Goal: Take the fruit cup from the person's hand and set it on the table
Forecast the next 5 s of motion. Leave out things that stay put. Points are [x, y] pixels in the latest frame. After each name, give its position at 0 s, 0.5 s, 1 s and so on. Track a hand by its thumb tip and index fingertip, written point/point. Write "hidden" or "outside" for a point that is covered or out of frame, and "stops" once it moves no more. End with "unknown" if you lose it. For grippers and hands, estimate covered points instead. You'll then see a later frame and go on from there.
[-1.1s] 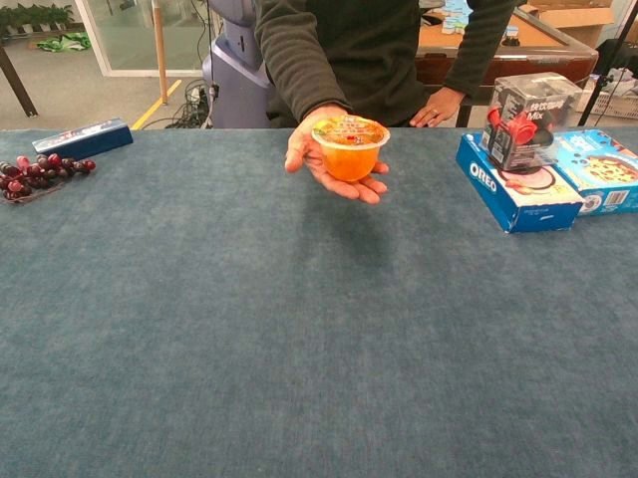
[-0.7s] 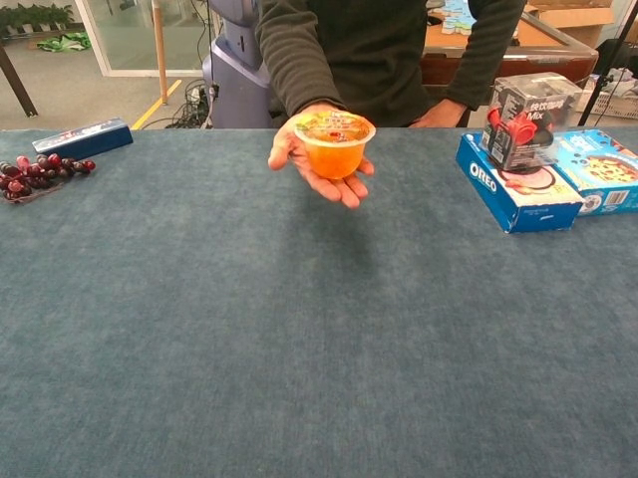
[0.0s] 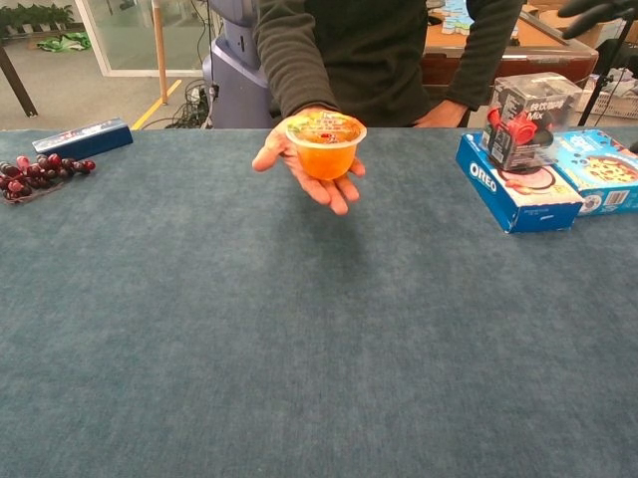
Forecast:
orange fruit cup: [326, 144] [327, 142] [329, 139] [326, 136] [325, 133] [335, 124] [395, 110] [464, 149] [444, 200] [443, 222] [439, 220]
white and black robot hand: [630, 149]/[563, 36] [481, 148]/[425, 54] [381, 159]/[328, 72] [329, 164]/[284, 88] [319, 164]/[282, 104] [323, 149]/[293, 101] [384, 135]/[352, 85] [456, 176]/[421, 136] [437, 227]/[405, 189] [443, 246]/[406, 201] [455, 227]/[403, 148]
human hand on the left: [256, 167]/[325, 202] [256, 165]/[326, 198] [258, 163]/[328, 195] [256, 160]/[326, 192] [254, 159]/[324, 188] [252, 154]/[323, 181] [260, 149]/[335, 172] [257, 155]/[327, 179] [254, 163]/[320, 185] [252, 167]/[316, 185] [251, 165]/[315, 181]

